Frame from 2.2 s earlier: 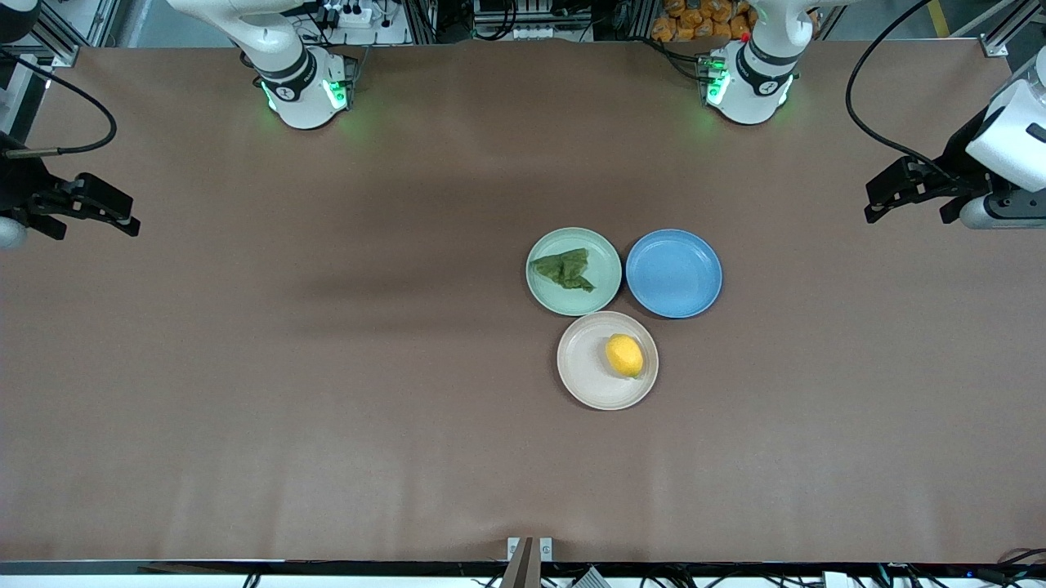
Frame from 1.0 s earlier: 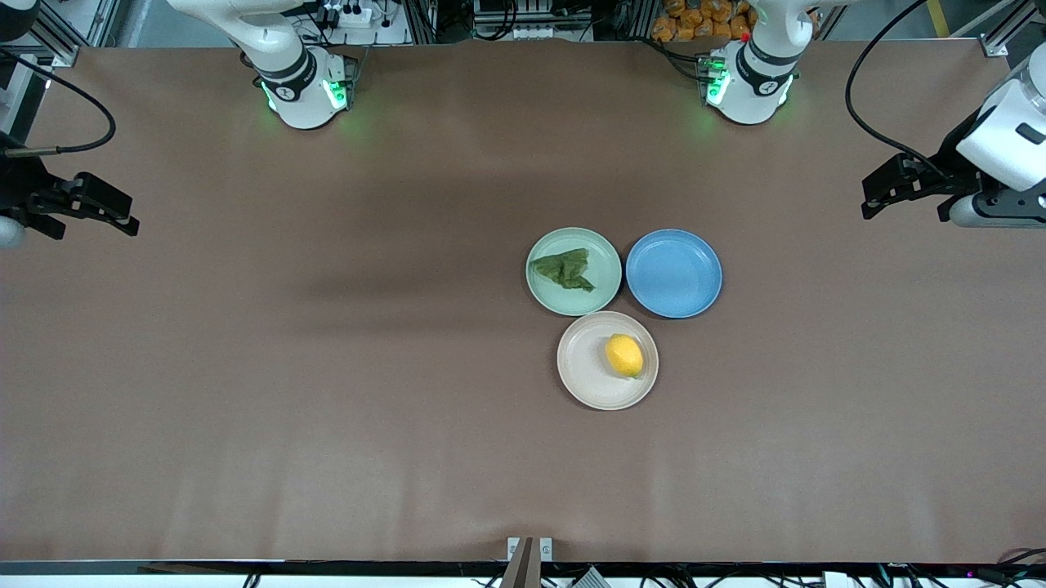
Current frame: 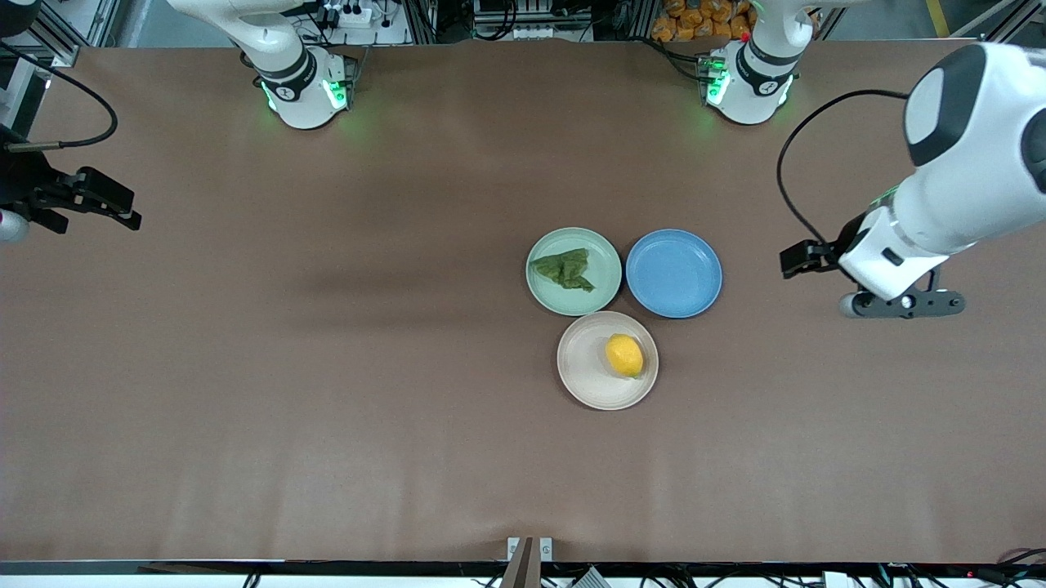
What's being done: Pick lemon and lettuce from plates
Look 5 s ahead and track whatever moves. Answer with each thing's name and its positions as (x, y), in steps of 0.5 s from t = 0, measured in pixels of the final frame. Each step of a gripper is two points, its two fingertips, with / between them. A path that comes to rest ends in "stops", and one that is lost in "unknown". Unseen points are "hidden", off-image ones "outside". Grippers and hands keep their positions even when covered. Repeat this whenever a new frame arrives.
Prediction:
yellow lemon: (624, 354) (624, 354) (624, 354) (624, 354) (624, 354) (624, 354) (624, 354) (660, 354) (699, 353) (734, 341) (771, 326)
robot's left gripper: (785, 274)/(844, 273) (742, 295)/(797, 284) (669, 332)/(716, 316) (641, 351)/(686, 336) (617, 365)/(657, 348) (604, 371)/(643, 355) (598, 366)/(631, 353) (614, 374)/(642, 361) (694, 377)/(723, 361) (714, 348)/(744, 335) (763, 324)/(795, 315)

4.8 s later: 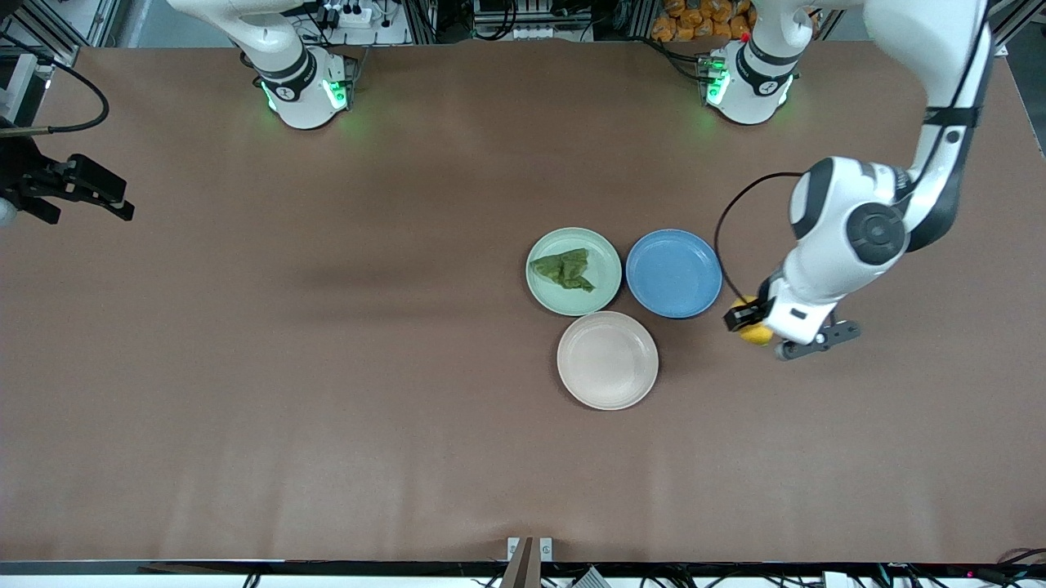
yellow lemon: (753, 323) (798, 329) (803, 338) (801, 340) stops
robot's left gripper: (733, 327)/(764, 317) (783, 330)/(814, 321) (785, 342)/(814, 334) (786, 344)/(815, 336) (775, 344)/(814, 333) (784, 352)/(826, 341) (789, 327)/(835, 316) (792, 276)/(840, 264) (799, 262)/(849, 251) (847, 232)/(909, 223) (872, 175)/(943, 173)
robot's right gripper: (60, 217)/(129, 214) (60, 217)/(128, 214) (60, 217)/(128, 214) (85, 216)/(152, 214) (218, 208)/(282, 209) (376, 200)/(434, 206) (479, 207)/(528, 219) (524, 219)/(567, 234) (540, 244)/(579, 261) (541, 257)/(579, 274) (535, 266)/(573, 282)

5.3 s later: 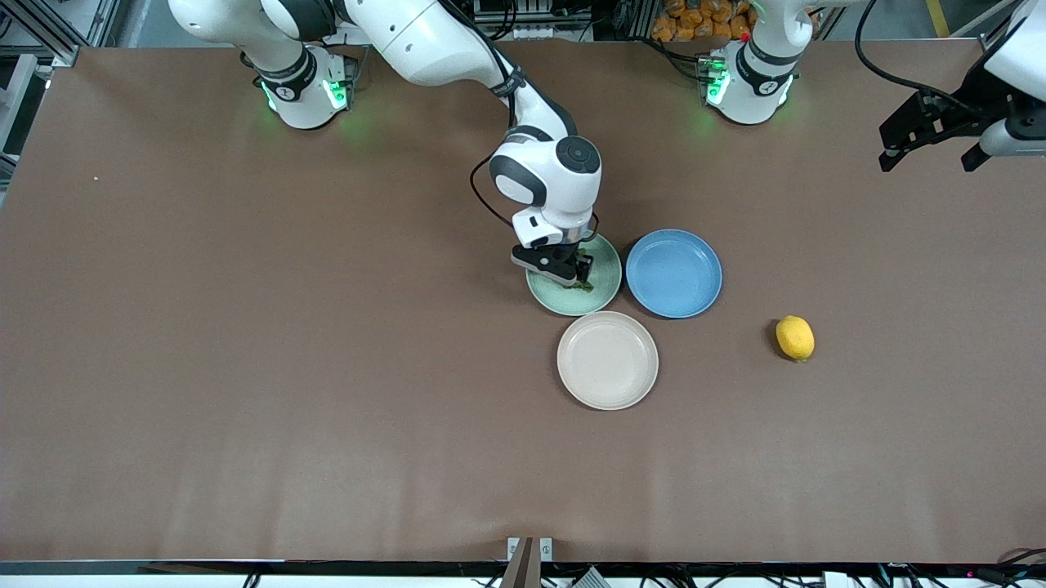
green lettuce leaf: (564, 269) (564, 270) (564, 273) (553, 274) (498, 274) (377, 292) (254, 326) (243, 344) stops
robot's right gripper: (533, 270)/(568, 285) (539, 273)/(562, 284) (551, 280)/(552, 280) (540, 287)/(541, 288) (489, 281)/(490, 281) (356, 299)/(357, 299) (234, 341)/(235, 341) (207, 364)/(208, 364) (212, 372)/(235, 375) (190, 375)/(237, 379) (166, 352)/(219, 354)

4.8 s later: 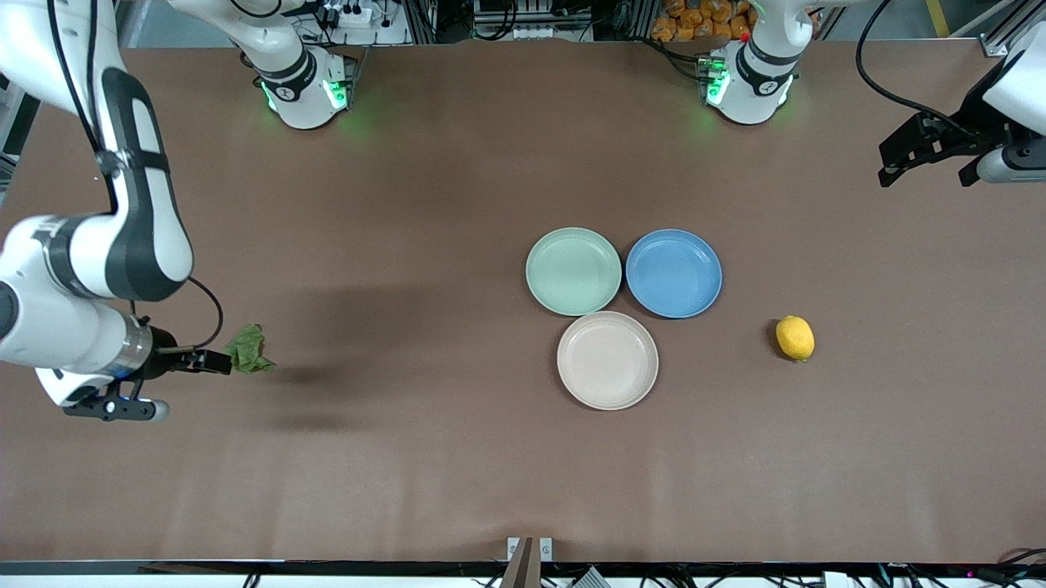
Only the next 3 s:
robot's right gripper: (175, 365)/(225, 369) (131, 319)/(191, 320) (69, 283)/(137, 285) (34, 236)/(106, 238) (28, 212)/(100, 215) (33, 209)/(104, 211) (23, 209)/(93, 213)

